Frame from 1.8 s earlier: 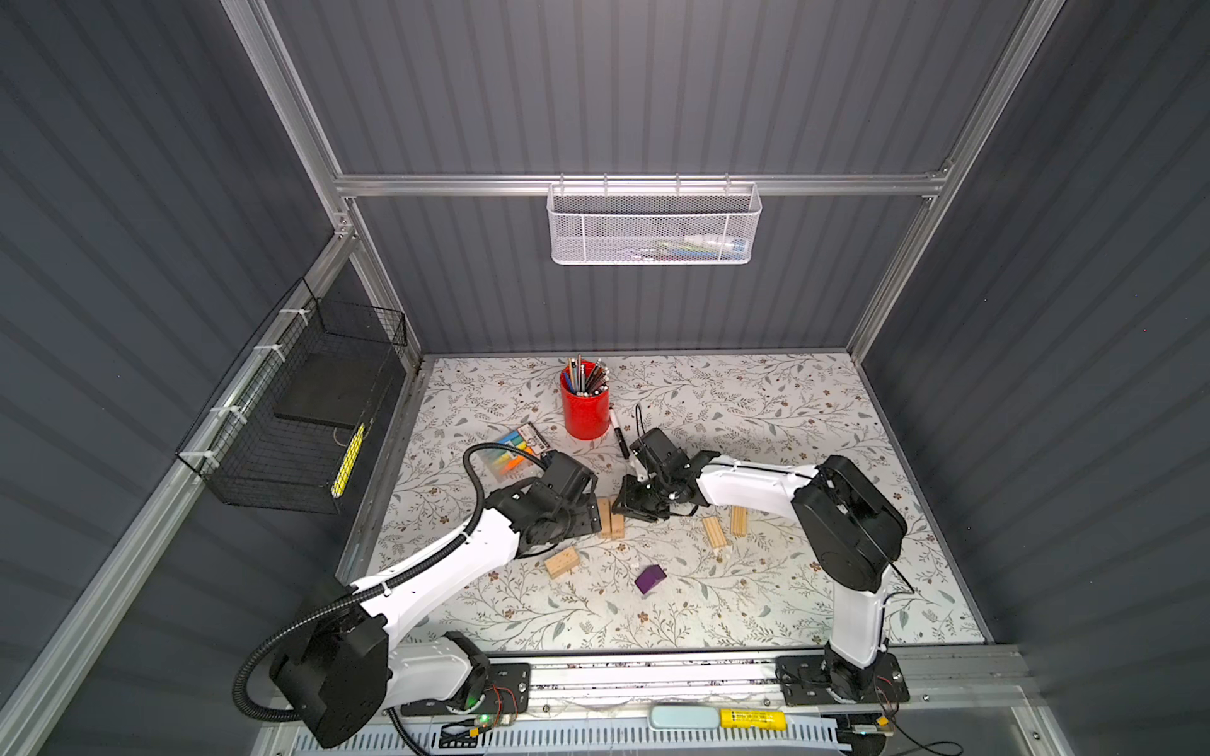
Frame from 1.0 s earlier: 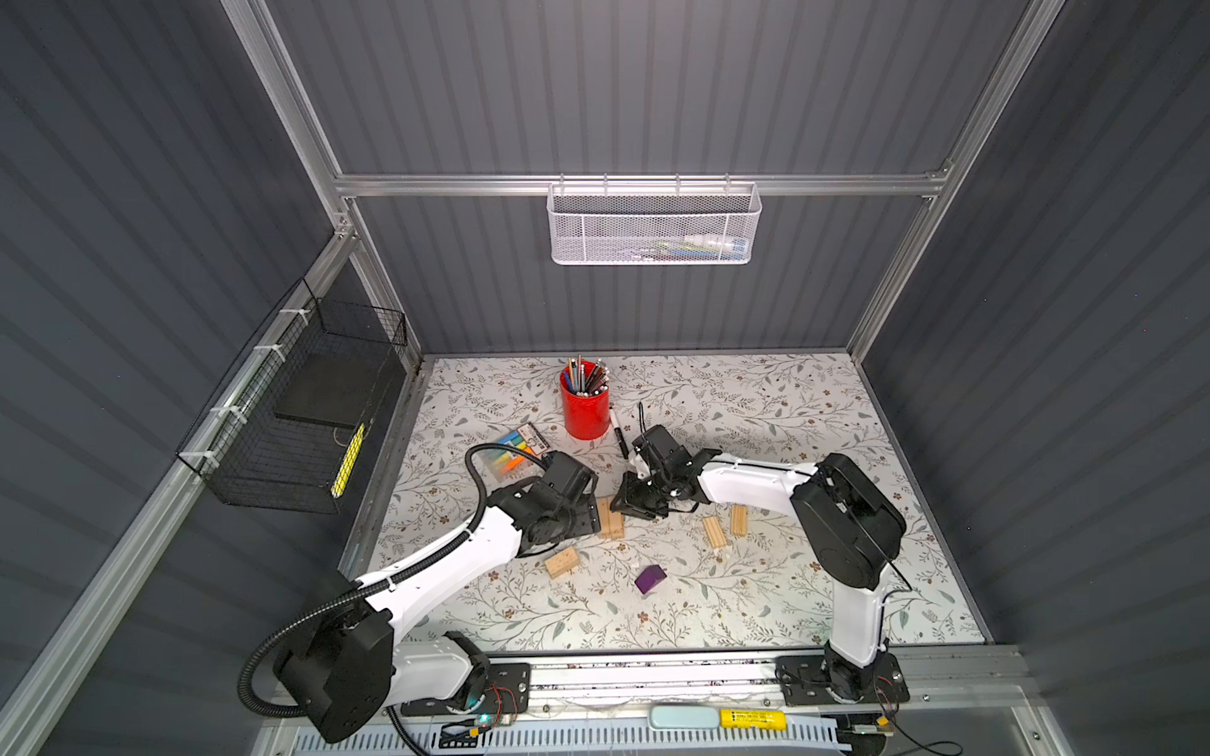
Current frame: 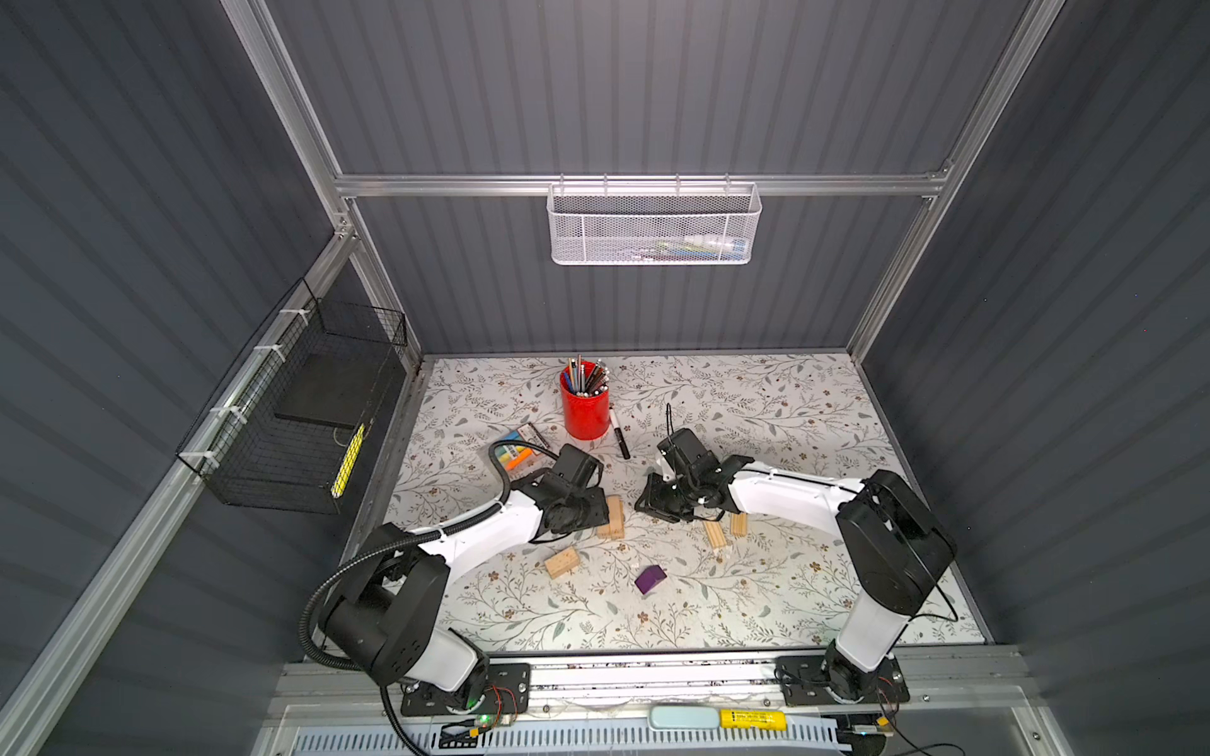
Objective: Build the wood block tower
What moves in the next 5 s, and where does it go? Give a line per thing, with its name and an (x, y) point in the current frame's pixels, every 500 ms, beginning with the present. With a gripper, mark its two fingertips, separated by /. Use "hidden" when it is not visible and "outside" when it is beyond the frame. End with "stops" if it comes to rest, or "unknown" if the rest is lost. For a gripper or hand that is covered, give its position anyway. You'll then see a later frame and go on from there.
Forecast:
robot's left gripper: (583, 516)/(607, 510) (595, 513)/(613, 508) (599, 514)/(615, 510) (588, 513)/(613, 507) (574, 515)/(606, 510) (554, 540)/(594, 539) (557, 562)/(596, 564) (554, 574)/(580, 576) (560, 571)/(580, 572) (560, 571)/(574, 572) (580, 528)/(595, 526)
robot's right gripper: (635, 507)/(645, 511) (638, 513)/(645, 515) (639, 513)/(645, 515) (647, 504)/(656, 507) (673, 499)/(695, 502) (673, 524)/(706, 525) (664, 526)/(705, 527) (663, 525)/(705, 526) (661, 521)/(702, 523) (659, 521)/(701, 524) (670, 505)/(710, 516)

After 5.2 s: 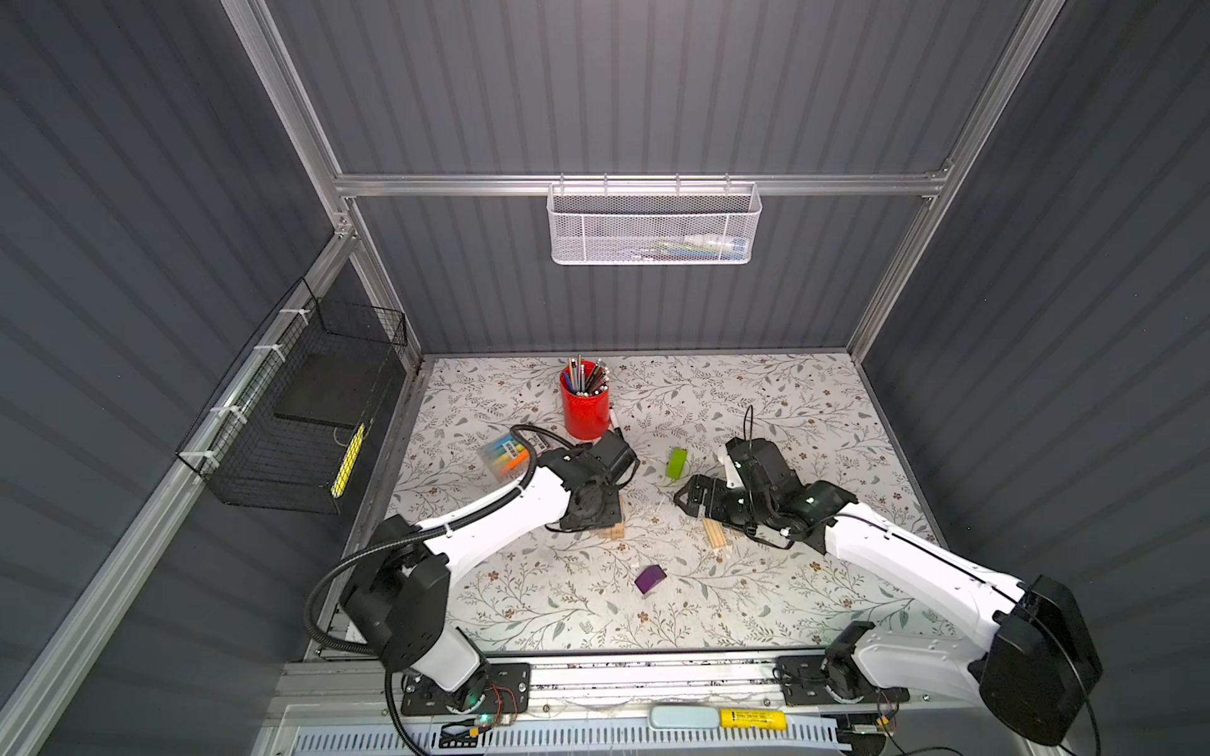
robot's left gripper: (591, 520)/(606, 518) (601, 517)/(616, 516) (605, 513)/(620, 512) (605, 515)/(620, 515) (605, 516)/(619, 515) (605, 516)/(620, 515) (605, 516)/(620, 515) (601, 516)/(623, 515) (594, 494)/(625, 492) (564, 488)/(613, 488) (542, 488)/(593, 486)
robot's right gripper: (675, 499)/(714, 513) (681, 502)/(719, 519) (680, 501)/(718, 518) (680, 501)/(718, 518) (680, 501)/(718, 519) (680, 501)/(718, 519) (680, 501)/(718, 519) (681, 501)/(719, 519) (676, 490)/(718, 503) (666, 470)/(710, 478) (662, 459)/(704, 473)

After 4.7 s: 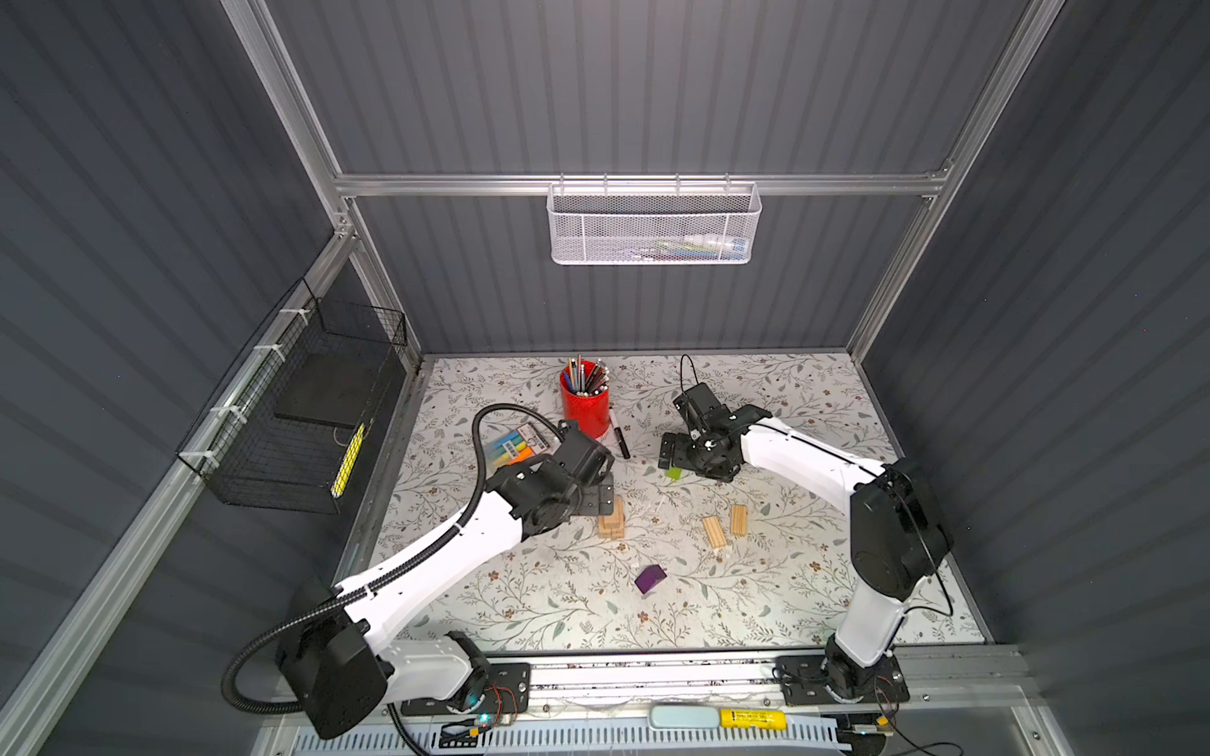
green block: (677, 463) (677, 463) (677, 463) (677, 464) (676, 470) (663, 489) hidden hidden hidden hidden hidden
robot's left gripper: (552, 489)/(604, 489) (543, 484)/(594, 482) (548, 479)/(598, 477) (549, 480)/(599, 479) (552, 479)/(601, 478) (537, 496)/(587, 491) (522, 520)/(572, 513) (503, 533)/(555, 521) stops
robot's right gripper: (662, 461)/(706, 471) (662, 462)/(699, 474) (660, 462)/(686, 470) (666, 465)/(683, 470) (670, 472)/(683, 474) (651, 488)/(666, 489) (616, 500)/(632, 501) (602, 504)/(618, 505) stops

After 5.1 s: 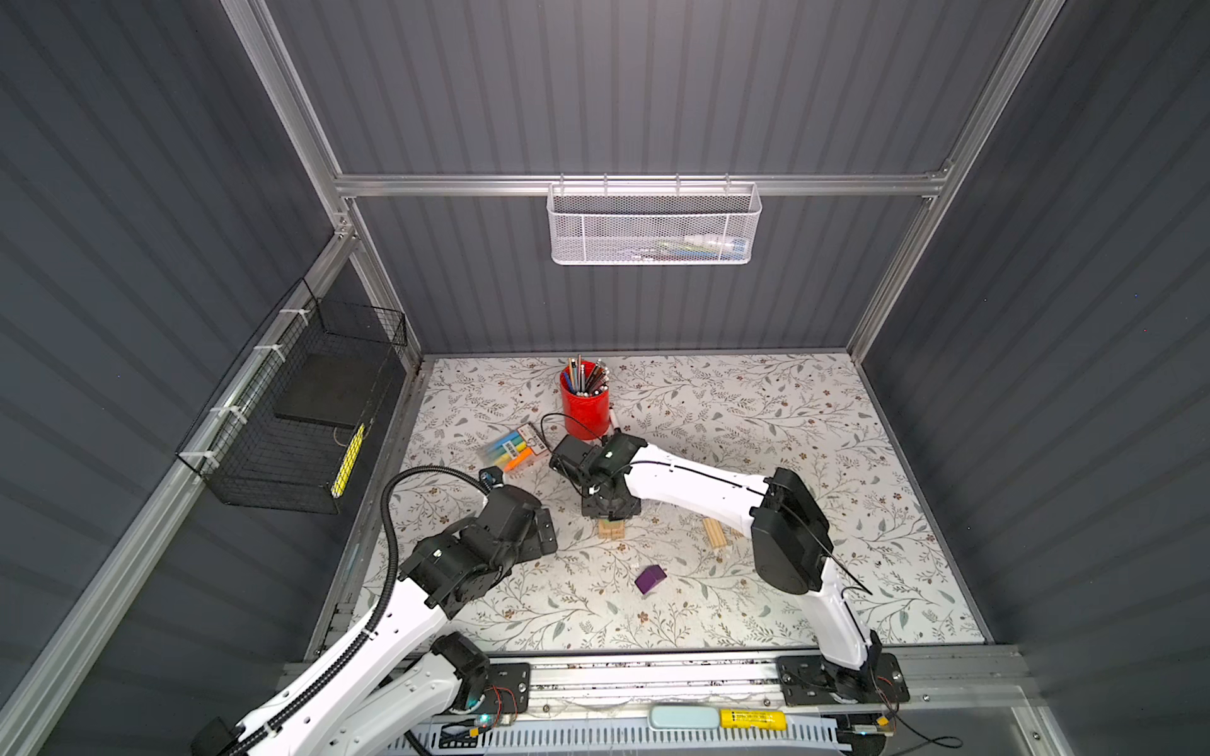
robot's left gripper: (495, 535)/(547, 523) (495, 535)/(547, 523) (495, 535)/(547, 523) (494, 535)/(546, 522) (494, 535)/(547, 523) (494, 529)/(547, 516) (522, 515)/(572, 505) (564, 515)/(614, 514) stops
robot's right gripper: (602, 509)/(618, 509) (601, 508)/(617, 508) (598, 508)/(620, 508) (600, 513)/(620, 513) (599, 513)/(620, 513) (596, 494)/(633, 495) (654, 495)/(702, 496) (694, 523)/(741, 526) (690, 527)/(723, 524) (692, 531)/(720, 527) (690, 535)/(710, 534)

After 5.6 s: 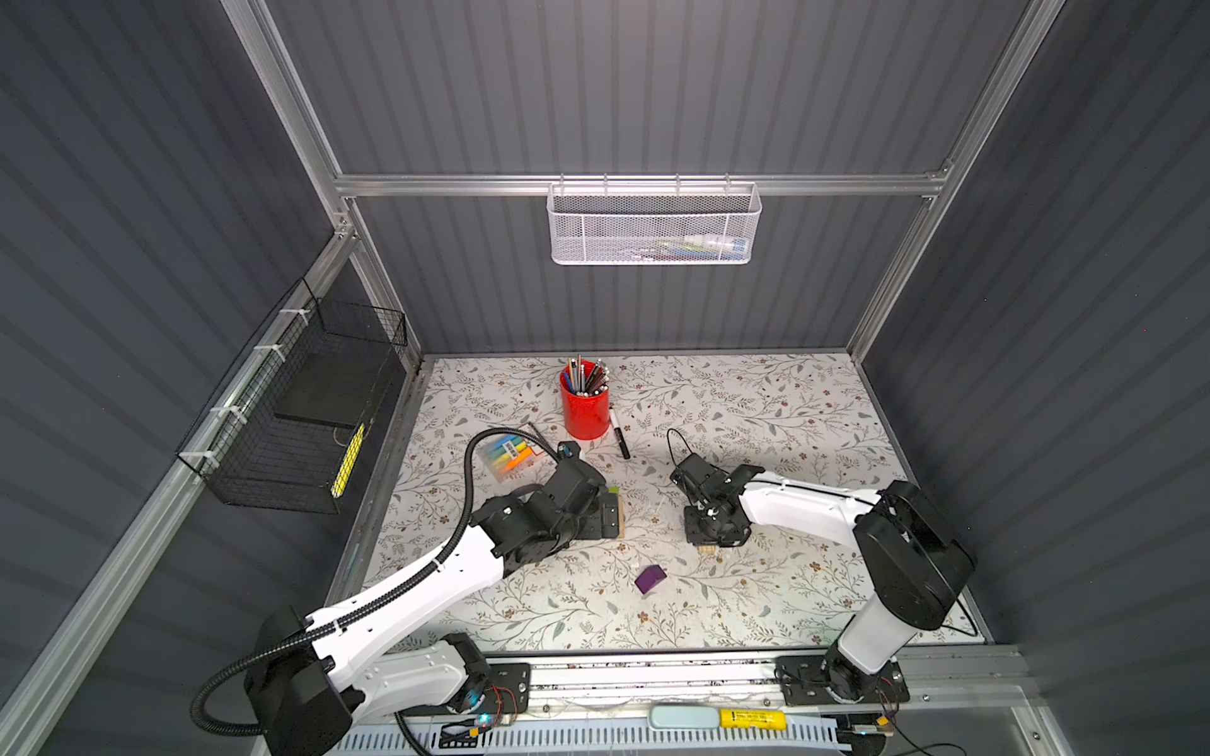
plain wood block: (709, 537) (675, 508) (631, 497) (612, 497) stops
robot's left gripper: (565, 509)/(616, 509) (549, 510)/(602, 510) (530, 519)/(584, 518) (519, 525)/(573, 522) (516, 526)/(570, 523) (515, 526)/(570, 523) (515, 526)/(569, 523) (515, 526)/(570, 523) (516, 525)/(570, 522) (536, 513)/(589, 514) (567, 504)/(618, 510)
robot's right gripper: (696, 537)/(711, 536) (664, 505)/(679, 505) (620, 493)/(635, 493) (606, 496)/(621, 496) (602, 497)/(618, 497) (600, 497)/(619, 497) (597, 499)/(619, 499) (596, 499)/(619, 499) (599, 485)/(629, 486) (671, 485)/(710, 489) (723, 520)/(774, 531)

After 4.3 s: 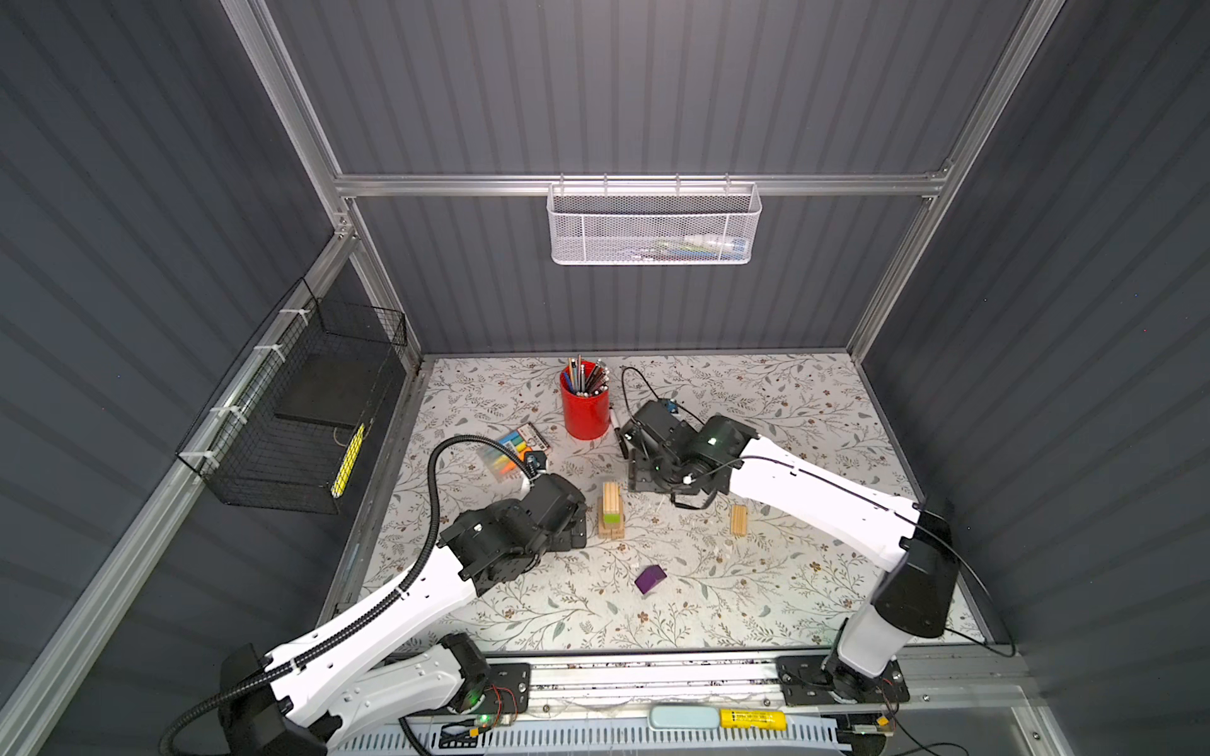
plain wood block: (739, 520) hidden hidden hidden (739, 520) (739, 520) (728, 510) hidden hidden hidden (611, 490)
robot's left gripper: (524, 517)/(578, 516) (556, 507)/(608, 512) (575, 500)/(625, 507) (576, 500)/(626, 507) (573, 498)/(624, 505) (572, 498)/(623, 504) (566, 498)/(617, 504) (544, 501)/(597, 503) (519, 513)/(573, 511) (506, 516)/(561, 511) (502, 518)/(558, 511)
robot's right gripper: (633, 474)/(669, 477) (712, 508)/(760, 517) (719, 527)/(768, 537) (726, 529)/(759, 535) (726, 523)/(748, 527) (728, 520)/(742, 522) (722, 506)/(736, 508) (678, 490)/(693, 491) (620, 485)/(636, 485) (604, 487)/(619, 487) (601, 491)/(616, 490)

